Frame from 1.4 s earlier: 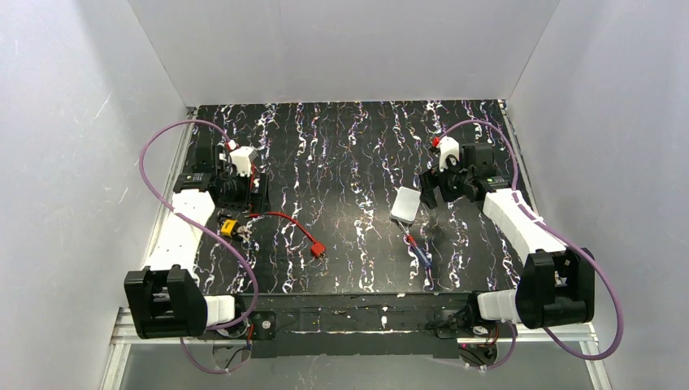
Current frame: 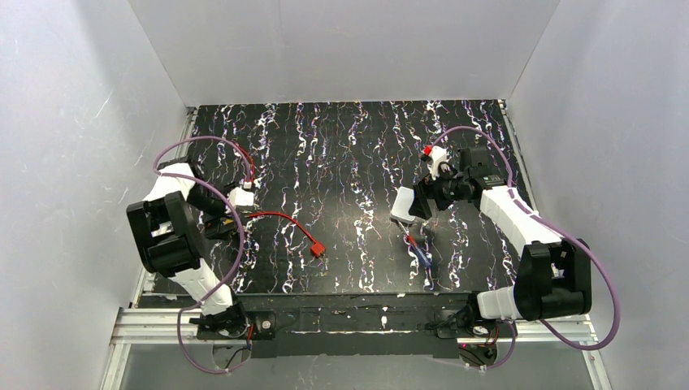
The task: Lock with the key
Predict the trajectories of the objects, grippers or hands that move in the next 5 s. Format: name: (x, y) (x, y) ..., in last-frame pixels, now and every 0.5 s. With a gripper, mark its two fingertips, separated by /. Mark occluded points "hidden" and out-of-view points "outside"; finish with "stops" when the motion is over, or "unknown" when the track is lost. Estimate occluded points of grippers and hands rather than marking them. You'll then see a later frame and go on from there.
yellow padlock with key: (229, 227) (229, 227) (254, 223) (316, 221) (343, 219) stops
left gripper: (212, 237)/(212, 224) (212, 236)/(212, 225) (247, 229)/(245, 218) (312, 227)/(310, 215) (343, 229)/(340, 216) (315, 204)/(326, 200) (285, 199)/(304, 190) (278, 193)/(296, 182) stops
right gripper: (424, 219)/(412, 212) (424, 220)/(411, 213) (424, 219)/(411, 212) (427, 215)/(414, 209) (430, 213)/(417, 204) (416, 211)/(402, 203) (373, 226)/(364, 214) (352, 232)/(348, 218) stops

